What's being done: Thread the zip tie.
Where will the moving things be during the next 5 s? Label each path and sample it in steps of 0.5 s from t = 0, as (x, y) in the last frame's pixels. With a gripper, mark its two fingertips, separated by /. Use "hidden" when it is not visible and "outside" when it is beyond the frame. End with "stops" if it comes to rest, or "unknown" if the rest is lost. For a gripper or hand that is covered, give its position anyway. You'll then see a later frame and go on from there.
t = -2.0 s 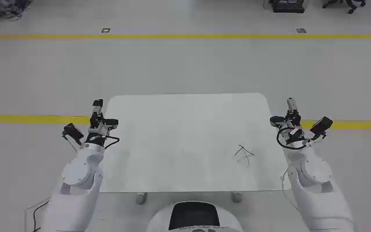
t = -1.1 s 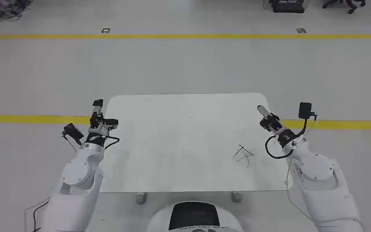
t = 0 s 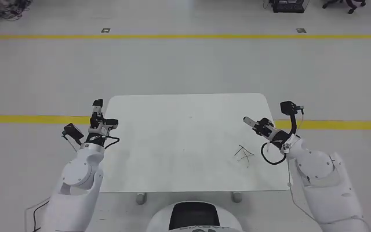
robot's right gripper: (243, 119)/(260, 123) (239, 131)/(263, 124) (238, 133)/(262, 124) (233, 141)/(257, 122) (230, 142)/(253, 122) (230, 143)/(251, 118) (229, 151)/(243, 123) (229, 151)/(244, 123) (237, 147)/(248, 117) (242, 151)/(248, 120) (240, 155)/(246, 123)

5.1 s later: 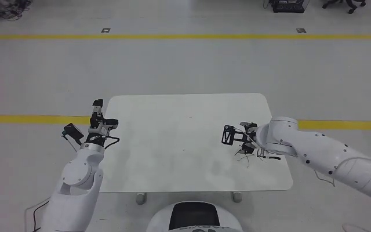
robot's right gripper: (240, 155)/(246, 123) (235, 160)/(243, 130) (234, 164)/(244, 137) (235, 163)/(245, 136) (238, 160)/(251, 137) (237, 161)/(252, 138) (237, 161)/(253, 139) (238, 162)/(253, 141) (240, 163)/(256, 142) (242, 160)/(253, 147) (243, 157)/(251, 148)

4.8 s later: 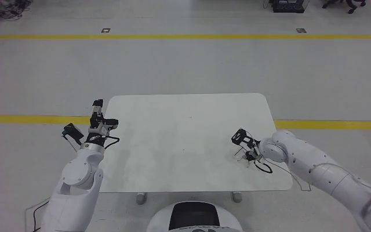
robot's right gripper: (242, 159)/(252, 147) (243, 156)/(249, 148) (243, 153)/(247, 147) (244, 152)/(246, 148) (244, 151)/(246, 149) (244, 151)/(246, 149) (244, 151)/(246, 148) (245, 150)/(246, 149) (247, 145)/(247, 145) (242, 148)/(242, 148) (239, 153)/(239, 153)

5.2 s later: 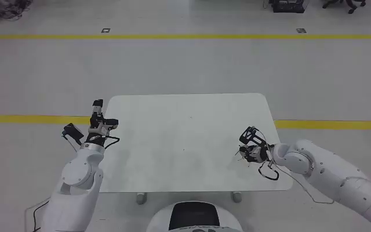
black zip tie: (243, 153) (238, 145) (236, 144) (233, 143) (229, 141) (226, 139) (222, 135) (218, 131) (216, 126) (215, 124) (213, 123)
robot's left gripper: (113, 121)/(99, 101) (113, 121)/(99, 101) (113, 121)/(99, 101) (113, 121)/(99, 101) (113, 121)/(99, 101) (113, 121)/(99, 101) (113, 121)/(99, 101) (113, 121)/(99, 101) (137, 127)/(139, 112) (153, 129)/(163, 119) (169, 134)/(188, 127)
robot's right gripper: (240, 153)/(240, 153) (235, 146)/(236, 146) (233, 146)/(234, 146) (230, 147)/(230, 146) (225, 141)/(225, 141) (223, 141)/(224, 141) (215, 132)/(215, 132) (213, 131)/(213, 132) (213, 126)/(213, 126) (212, 123)/(212, 123) (210, 122)/(210, 122)

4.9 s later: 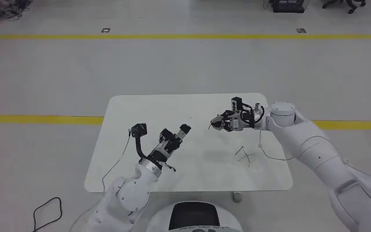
black zip tie: (213, 122) (210, 128) (209, 129) (209, 128) (209, 129) (208, 130) (207, 131) (206, 131) (206, 132) (204, 133) (202, 135)
robot's left gripper: (169, 134)/(188, 127) (173, 133)/(201, 138) (173, 125)/(205, 141) (173, 120)/(202, 144) (177, 117)/(199, 147) (184, 118)/(201, 151) (190, 119)/(202, 150) (196, 128)/(201, 141) (198, 132)/(201, 140) (199, 135)/(200, 138) (199, 137)/(199, 137)
robot's right gripper: (210, 122)/(210, 122) (208, 128)/(208, 128) (206, 129)/(206, 130) (207, 128)/(207, 129) (207, 129)/(207, 130) (204, 129)/(204, 130) (203, 131)/(203, 131) (203, 131)/(203, 131) (202, 131)/(202, 131) (201, 132)/(201, 132) (200, 132)/(200, 134)

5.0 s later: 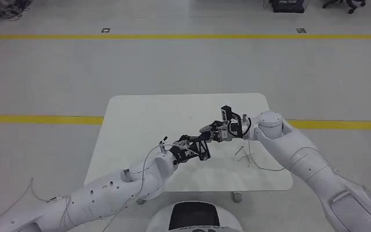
black zip tie: (202, 135) (198, 136) (195, 137) (195, 136) (201, 139) (200, 138) (200, 139) (201, 140) (202, 142) (203, 143) (203, 145)
robot's left gripper: (199, 137)/(199, 137) (196, 136)/(196, 137) (191, 136)/(191, 136) (189, 135)/(189, 135) (193, 140)/(193, 140) (191, 140)/(191, 140) (191, 138)/(191, 138) (191, 142)/(191, 141) (194, 144)/(194, 143) stops
robot's right gripper: (200, 132)/(200, 134) (204, 115)/(209, 142) (212, 113)/(216, 141) (213, 115)/(218, 142) (226, 126)/(226, 146) (222, 133)/(222, 150) (222, 139)/(220, 150) (221, 141)/(218, 151) (215, 144)/(214, 146) stops

